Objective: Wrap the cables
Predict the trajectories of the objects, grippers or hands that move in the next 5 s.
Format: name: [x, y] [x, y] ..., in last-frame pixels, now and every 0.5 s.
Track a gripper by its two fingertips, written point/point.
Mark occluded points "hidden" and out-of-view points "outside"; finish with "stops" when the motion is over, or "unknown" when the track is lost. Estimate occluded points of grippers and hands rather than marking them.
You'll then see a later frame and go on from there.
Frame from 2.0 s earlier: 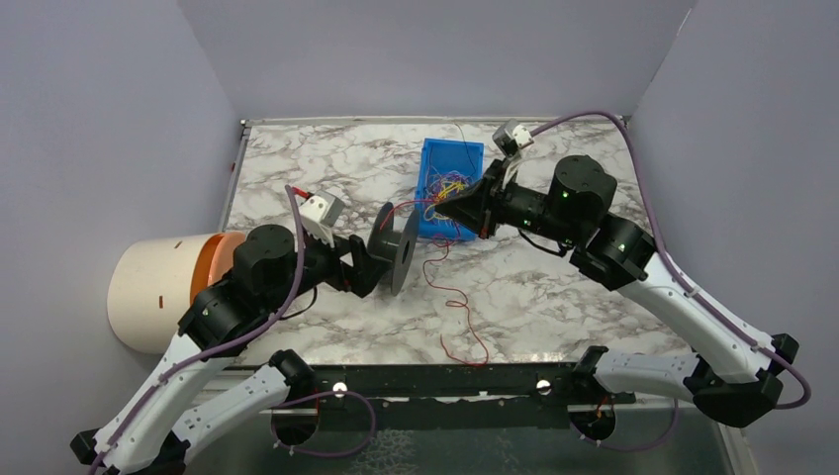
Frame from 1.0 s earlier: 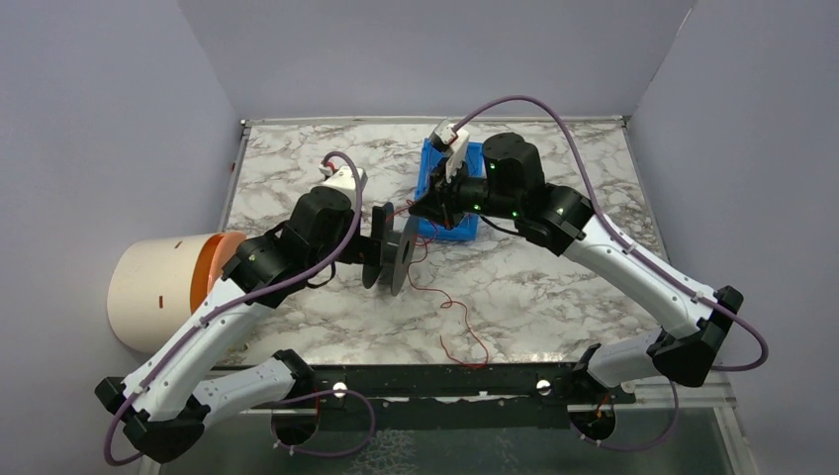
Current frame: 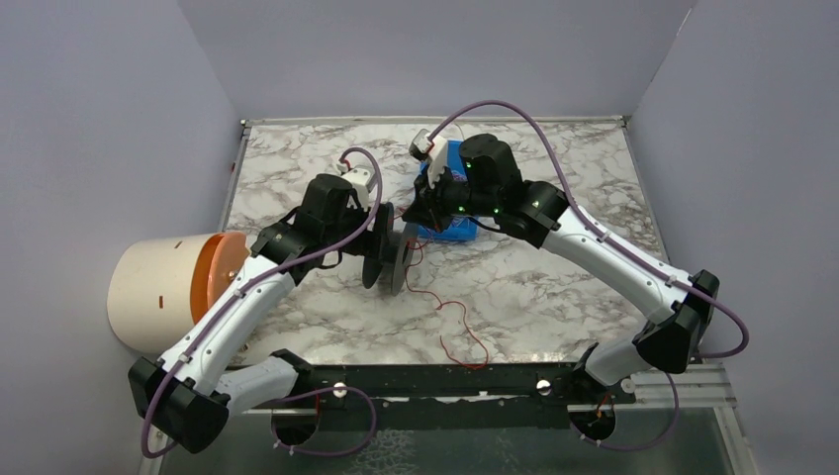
robot's left gripper: [356, 232]/[387, 241] [359, 235]/[385, 242] [364, 236]/[383, 242] [367, 238]/[381, 242] [373, 240]/[374, 240] [370, 240]/[370, 240] [366, 244]/[366, 244] [367, 243]/[367, 243] [370, 231]/[370, 231] [369, 228]/[369, 228] [363, 238]/[363, 238]
robot's right gripper: [404, 216]/[404, 216] [400, 214]/[400, 214] [399, 218]/[399, 218] [398, 217]/[398, 217] [397, 219]/[397, 219] [393, 225]/[393, 225] [401, 215]/[402, 214] [419, 212]/[434, 202] [438, 225]/[461, 208] [459, 278]/[479, 265] [440, 278]/[458, 270]

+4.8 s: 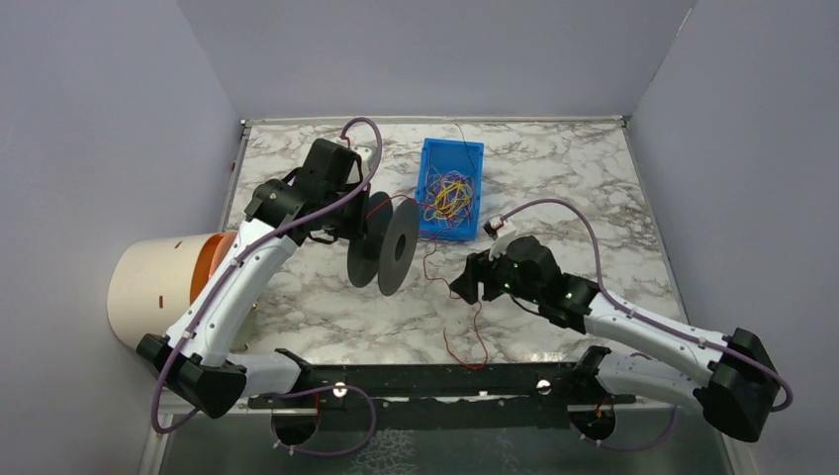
dark gray cable spool: [383, 243] [380, 249] [379, 253] [379, 257] [391, 265] [411, 253] [427, 221] [418, 194] [404, 176] [379, 177] [378, 208]
thin red cable: [443, 279] [441, 282] [440, 282] [443, 281] [458, 272] [474, 266] [480, 265] [466, 263] [442, 266] [410, 277] [415, 283]
robot's left gripper: [366, 232]/[366, 232] [360, 238]/[360, 238] [359, 242]/[359, 242] [358, 246]/[358, 246] [370, 254]/[370, 254] [385, 244]/[385, 244] [397, 213]/[397, 213] [393, 189]/[393, 189] [374, 181]/[374, 181] [355, 183]/[355, 183] [346, 205]/[346, 205]
robot's right gripper: [451, 284]/[470, 274] [428, 272]/[444, 265] [414, 262]/[427, 258] [423, 250]/[423, 250] [469, 230]/[469, 230] [502, 239]/[502, 239] [502, 257]/[502, 257] [474, 279]/[474, 279] [435, 294]/[435, 294] [401, 299]/[401, 299] [402, 273]/[402, 273]

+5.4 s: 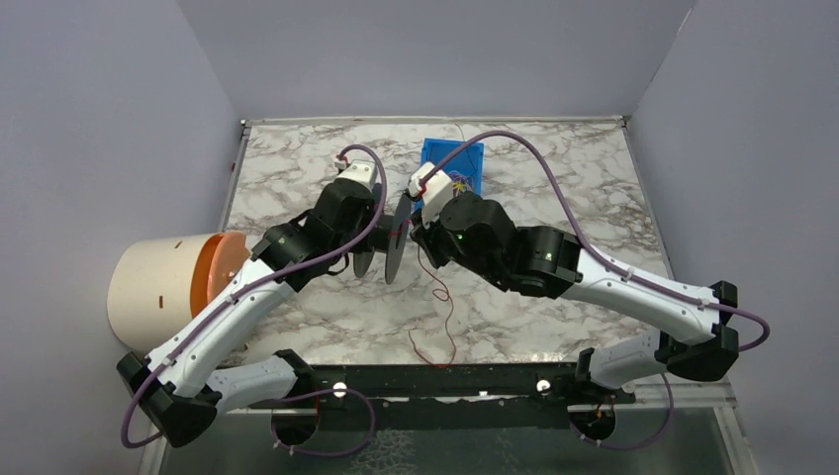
dark gray cable spool: [383, 236] [401, 257] [416, 274] [424, 281] [426, 276] [426, 263] [424, 246] [426, 231] [429, 220] [428, 215] [427, 212]
thin red cable: [425, 287] [428, 267] [438, 264] [444, 267] [444, 269] [441, 280] [439, 269] [435, 254] [430, 245] [428, 240] [426, 235]
robot's left gripper: [365, 229]/[365, 229] [385, 249]/[385, 249] [396, 265]/[396, 265] [400, 267]/[400, 267] [397, 263]/[397, 263] [390, 251]/[390, 251] [386, 240]/[386, 240] [388, 223]/[388, 223] [390, 217]/[390, 217] [385, 212]/[385, 212] [384, 211]/[384, 211]
robot's right gripper: [415, 232]/[415, 232] [438, 198]/[438, 198] [464, 212]/[464, 212] [462, 231]/[464, 230] [460, 247]/[465, 245] [462, 247]/[474, 241] [475, 238]/[496, 231] [488, 246]/[508, 236] [467, 267]/[483, 254] [457, 265]/[472, 253] [458, 256]/[467, 252]

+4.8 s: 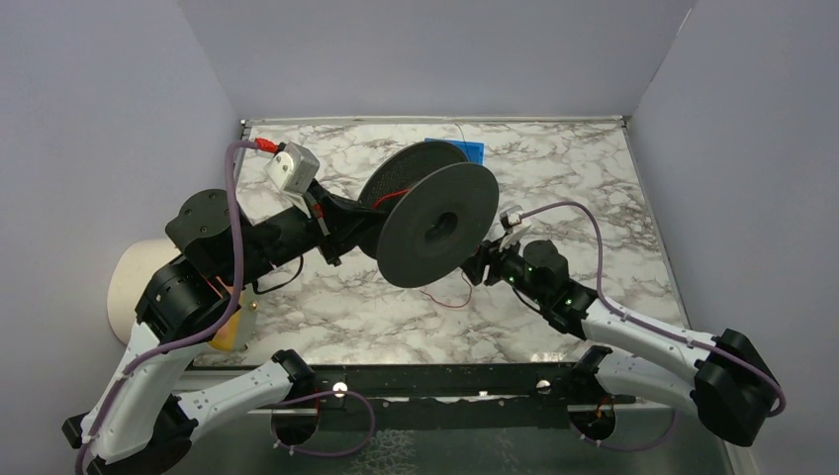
dark gray cable spool: [427, 214] [427, 210] [406, 176] [378, 144] [363, 128] [371, 137] [383, 168] [402, 211] [412, 245] [419, 265] [423, 279]
thin red cable: [427, 237] [425, 232] [416, 221] [403, 208] [394, 208] [399, 220] [402, 233] [415, 243] [420, 251] [423, 262] [428, 269]
robot's left gripper: [384, 211]/[384, 211] [384, 208]/[384, 208] [376, 181]/[376, 181] [350, 157]/[350, 157] [338, 143]/[338, 143] [355, 146]/[355, 146] [365, 174]/[365, 174] [383, 206]/[383, 206] [397, 237]/[397, 237] [401, 258]/[401, 258] [404, 276]/[404, 276]
robot's right gripper: [457, 258]/[472, 250] [458, 257]/[458, 257] [451, 278]/[451, 278] [446, 302]/[446, 302] [434, 322]/[434, 322] [421, 334]/[421, 334] [417, 318]/[417, 318] [437, 282]/[437, 282] [455, 231]/[455, 231] [458, 203]/[458, 203] [475, 215]/[475, 215]

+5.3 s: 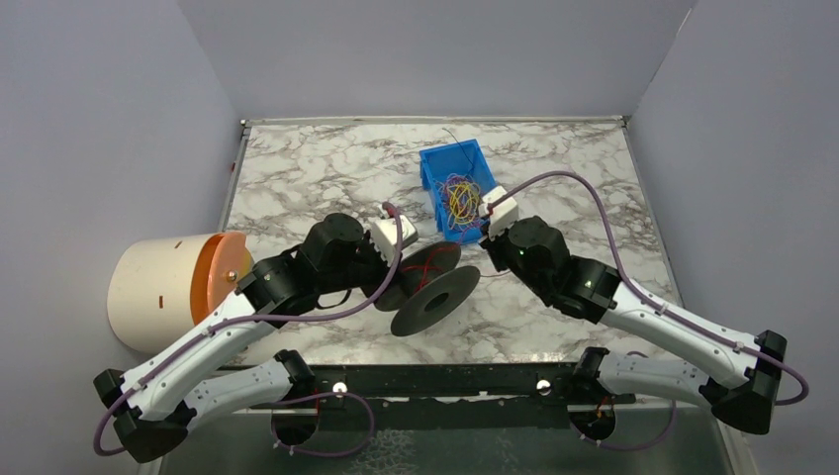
dark gray cable spool: [426, 287] [433, 281] [439, 270] [442, 251] [441, 230] [430, 212] [419, 198] [416, 195] [416, 195] [412, 192] [402, 184]
thin red cable: [431, 274] [436, 274] [438, 269] [435, 258] [436, 238] [425, 218] [417, 206] [414, 203] [413, 203] [410, 201] [403, 200]
robot's left gripper: [406, 277]/[406, 277] [409, 271]/[409, 271] [408, 262]/[408, 262] [406, 239]/[406, 239] [403, 224]/[403, 224] [393, 211]/[393, 211] [380, 198]/[380, 198] [378, 195]/[378, 195] [380, 196]/[380, 196] [378, 195]/[378, 195] [372, 179]/[372, 179]
robot's right gripper: [486, 233]/[486, 233] [491, 255]/[491, 255] [475, 270]/[475, 270] [452, 279]/[452, 279] [448, 281]/[450, 279] [459, 277]/[470, 270] [469, 267]/[487, 260] [460, 280]/[475, 276] [458, 282]/[468, 280] [460, 282]/[460, 282] [455, 292]/[455, 292]

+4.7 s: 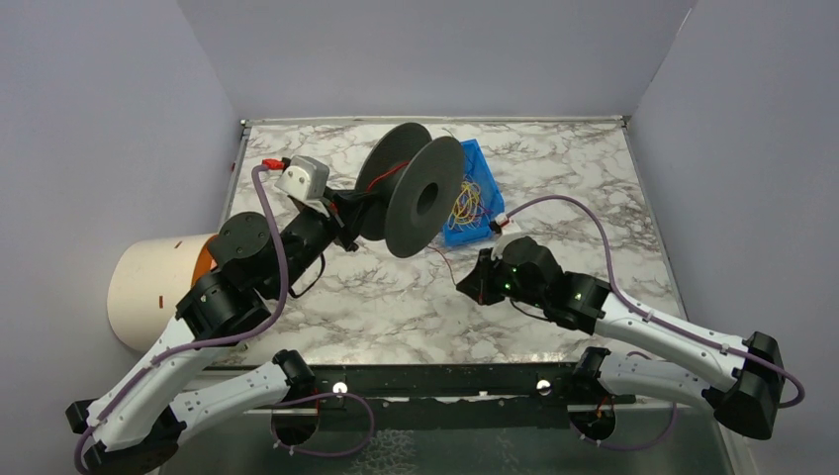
dark gray cable spool: [410, 189] [396, 180] [391, 185] [390, 208] [389, 237] [400, 258] [412, 272] [418, 275] [417, 259] [413, 232] [413, 213]
thin red cable: [408, 199] [400, 201] [395, 206] [393, 219] [395, 234] [406, 246] [414, 257] [419, 263] [416, 252] [410, 230] [410, 214]
robot's left gripper: [375, 191]/[375, 191] [371, 179]/[371, 179] [373, 181]/[373, 181] [373, 207]/[373, 207] [376, 228]/[376, 228] [387, 249]/[387, 249] [397, 264]/[397, 264] [397, 267]/[397, 267] [386, 252]/[386, 252] [381, 230]/[381, 230] [378, 207]/[378, 207]
robot's right gripper: [459, 285]/[459, 285] [451, 300]/[451, 300] [425, 308]/[425, 308] [431, 254]/[431, 254] [440, 202]/[440, 202] [449, 170]/[449, 170] [460, 170]/[460, 170] [481, 207]/[481, 207] [476, 237]/[476, 237] [465, 253]/[465, 253] [444, 265]/[444, 265]

